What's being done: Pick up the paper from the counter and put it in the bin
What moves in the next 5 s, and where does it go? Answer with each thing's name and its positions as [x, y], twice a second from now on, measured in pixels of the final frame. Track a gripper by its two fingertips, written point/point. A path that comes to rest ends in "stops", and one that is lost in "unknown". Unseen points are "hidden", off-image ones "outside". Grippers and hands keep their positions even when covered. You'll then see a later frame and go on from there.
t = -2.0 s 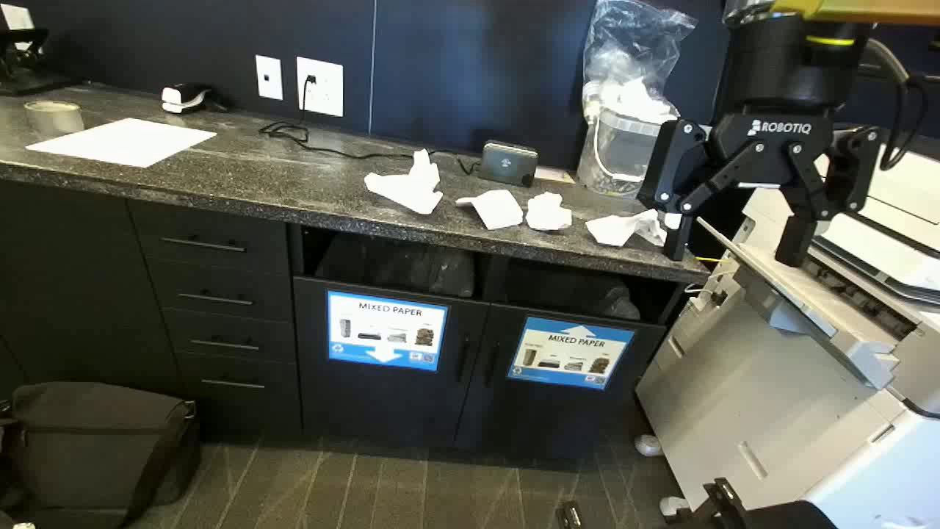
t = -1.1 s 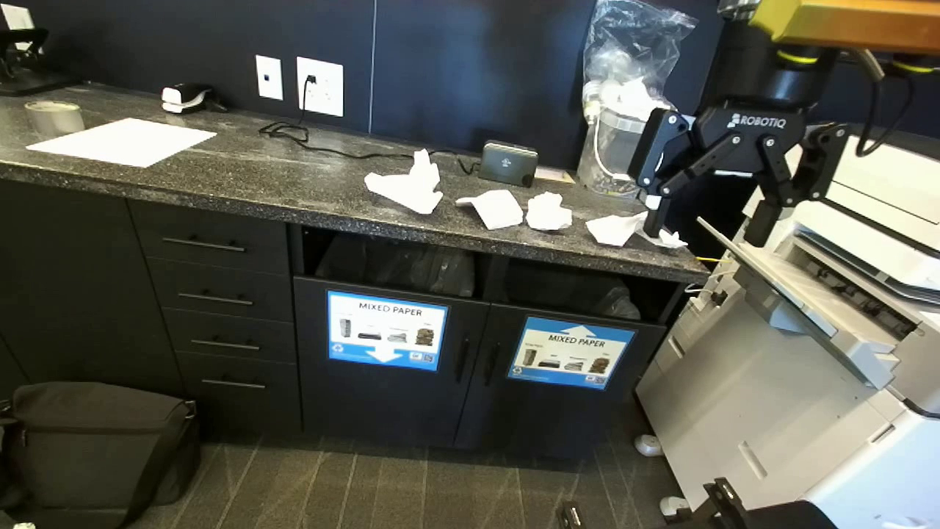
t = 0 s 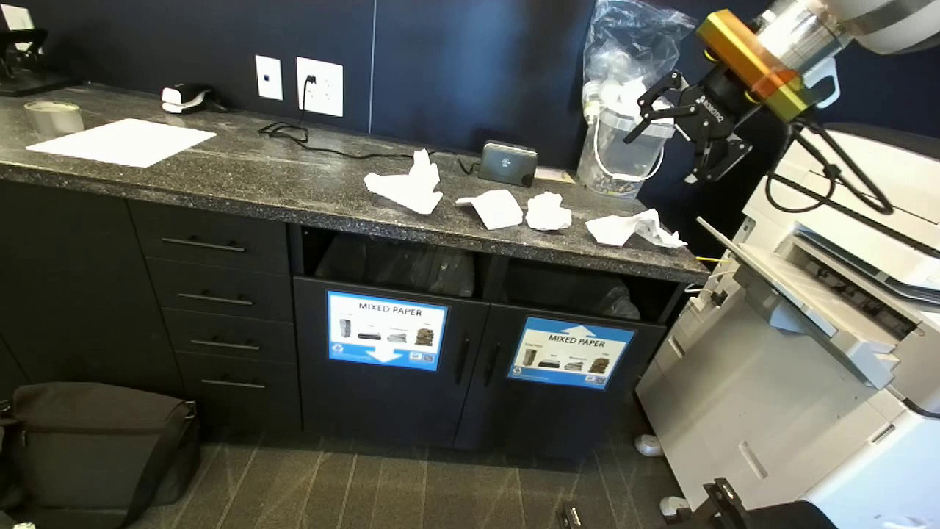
crumpled white paper: [634, 229] [634, 229] [634, 229] [634, 229] [634, 229] [634, 229] [634, 229] [631, 225] [619, 231] [608, 264] [598, 307]
gripper: [668, 188]/[629, 145] [639, 181]/[621, 144] [638, 223]/[632, 193] [648, 228]/[649, 199] [645, 230]/[647, 201] [644, 233]/[646, 205] [647, 234]/[648, 218] [647, 228]/[647, 225] [633, 235]/[632, 232] [632, 263]/[629, 260] [621, 316]/[618, 313]

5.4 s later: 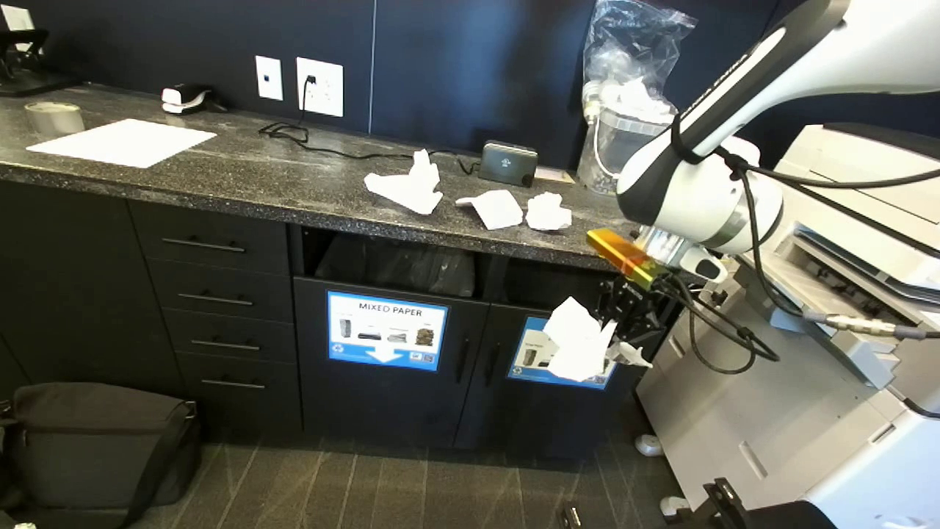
crumpled white paper: [590, 341] [575, 351] [573, 347] [569, 322] [570, 306] [570, 299] [570, 294] [570, 289] stops
gripper: [605, 346]/[602, 343] [589, 356]/[587, 352] [591, 345]/[589, 341] [584, 336]/[583, 332] [578, 309]/[577, 306] [582, 291]/[581, 288] [575, 290]/[574, 287] [571, 290]/[569, 287] [573, 287]/[572, 284] stops

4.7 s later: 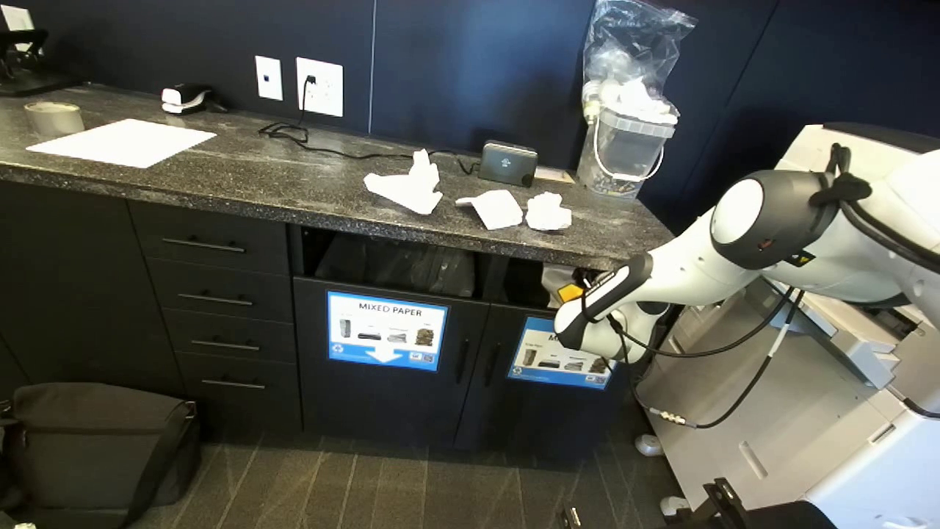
gripper: [578, 289]/[576, 286] [578, 292]/[576, 289] [579, 295]/[573, 290] [587, 303]/[566, 289] [594, 307]/[564, 295] [602, 290]/[569, 285] [591, 290]/[557, 287] [591, 300]/[557, 296] [596, 311]/[559, 306] [610, 320]/[568, 318] [643, 335]/[595, 335]

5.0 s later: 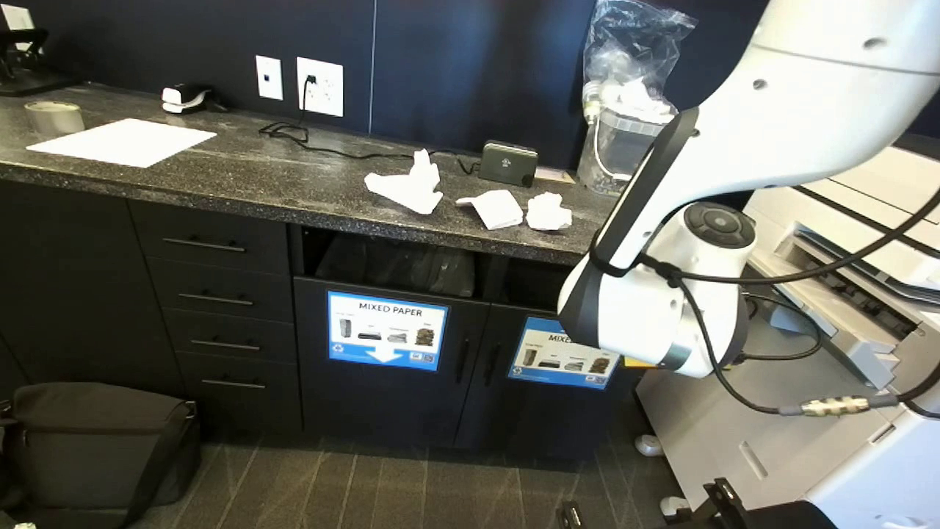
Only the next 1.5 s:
gripper: [643, 335]/[595, 335] [666, 349]/[620, 357] [677, 357]/[633, 370] [675, 340]/[632, 352]

